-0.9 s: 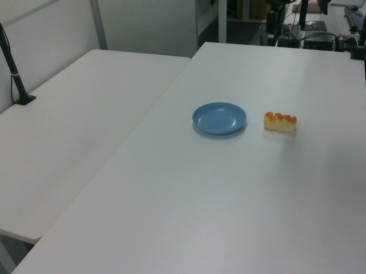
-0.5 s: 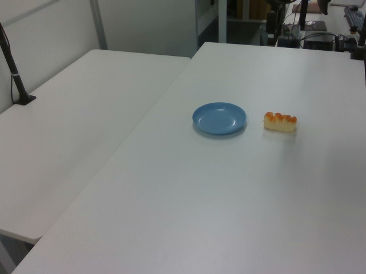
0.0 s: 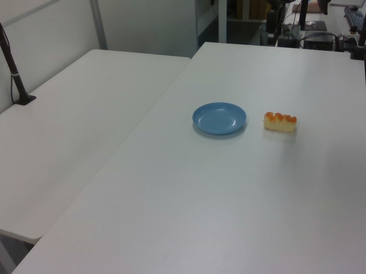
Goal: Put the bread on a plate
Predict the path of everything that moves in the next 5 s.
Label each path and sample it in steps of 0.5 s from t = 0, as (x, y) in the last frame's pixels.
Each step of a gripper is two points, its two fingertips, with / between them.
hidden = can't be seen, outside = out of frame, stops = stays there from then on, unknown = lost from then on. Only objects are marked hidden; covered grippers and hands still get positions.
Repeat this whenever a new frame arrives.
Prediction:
bread loaf with orange top: (280, 122) (280, 122) (280, 122) (280, 122) (280, 122) (280, 122) (280, 122) (280, 122) (280, 122) (270, 107) (251, 95)
gripper: (277, 36)/(271, 45) (277, 36)/(271, 46) (277, 36)/(271, 46) (278, 48)/(272, 58) (276, 76)/(271, 88) (279, 98)/(276, 112) (280, 109)/(278, 123) (279, 116)/(277, 130) (279, 122)/(278, 129) (269, 108)/(268, 113) (253, 94)/(252, 99)

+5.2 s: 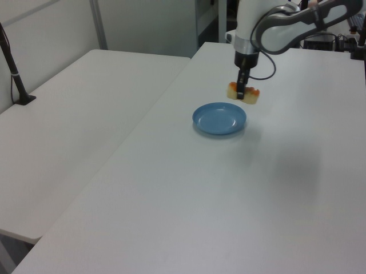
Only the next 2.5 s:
bread loaf with orange top: (243, 93) (227, 104) (220, 117) stops
gripper: (242, 93)/(241, 99) (226, 103)/(223, 109) (222, 109)/(217, 119) (219, 101)/(212, 114) (235, 63)/(226, 76) (262, 44)/(254, 55)

